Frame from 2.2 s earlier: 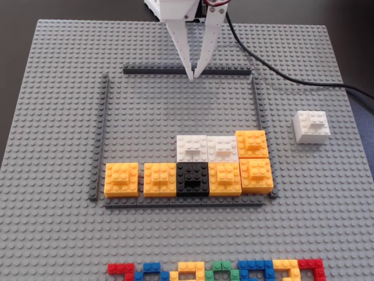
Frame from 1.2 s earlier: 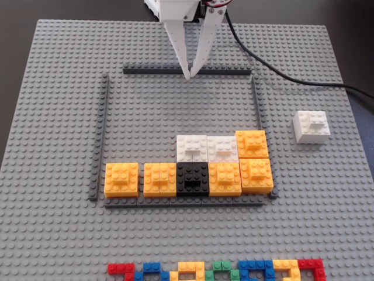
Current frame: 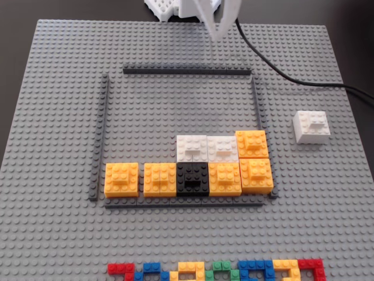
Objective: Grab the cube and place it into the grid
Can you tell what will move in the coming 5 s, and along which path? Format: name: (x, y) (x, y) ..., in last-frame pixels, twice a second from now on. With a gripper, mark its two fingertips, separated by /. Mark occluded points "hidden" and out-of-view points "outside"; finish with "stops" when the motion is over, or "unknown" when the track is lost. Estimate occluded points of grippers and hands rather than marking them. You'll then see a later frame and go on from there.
white robot gripper: (214, 40)/(220, 37) (256, 36)/(261, 33) (287, 57)/(292, 53) (311, 84)/(318, 81) (322, 98)/(337, 96) (315, 107)/(344, 102) (308, 115)/(351, 109) (305, 120)/(354, 114) (305, 123)/(346, 120) (306, 124)/(334, 123) (308, 123)/(328, 121)

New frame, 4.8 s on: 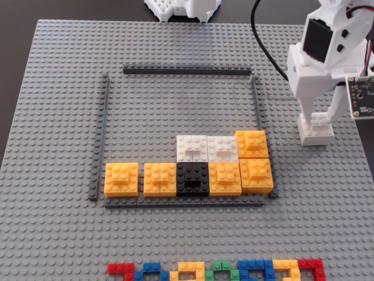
white brick cube: (316, 129) (316, 128) (292, 95) (269, 63) (243, 45) (208, 82) (173, 118) (151, 146) (157, 148) (160, 150) (161, 150)
white robot gripper: (309, 123)/(328, 121) (308, 122)/(328, 121) (283, 87)/(305, 85) (258, 51)/(282, 50) (231, 31)/(256, 29) (197, 70)/(221, 69) (163, 110)/(185, 108) (141, 138)/(163, 137) (147, 144)/(169, 143) (150, 148)/(172, 148) (149, 151)/(175, 151)

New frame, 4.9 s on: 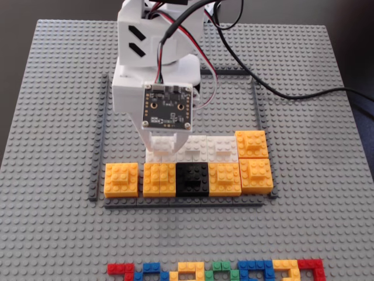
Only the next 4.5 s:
white robot gripper: (150, 150)/(174, 151) (147, 151)/(180, 152) (147, 151)/(180, 152) (146, 130)/(180, 134) outside outside outside (187, 34)/(191, 31) (187, 83)/(191, 80) (191, 83)/(195, 80)

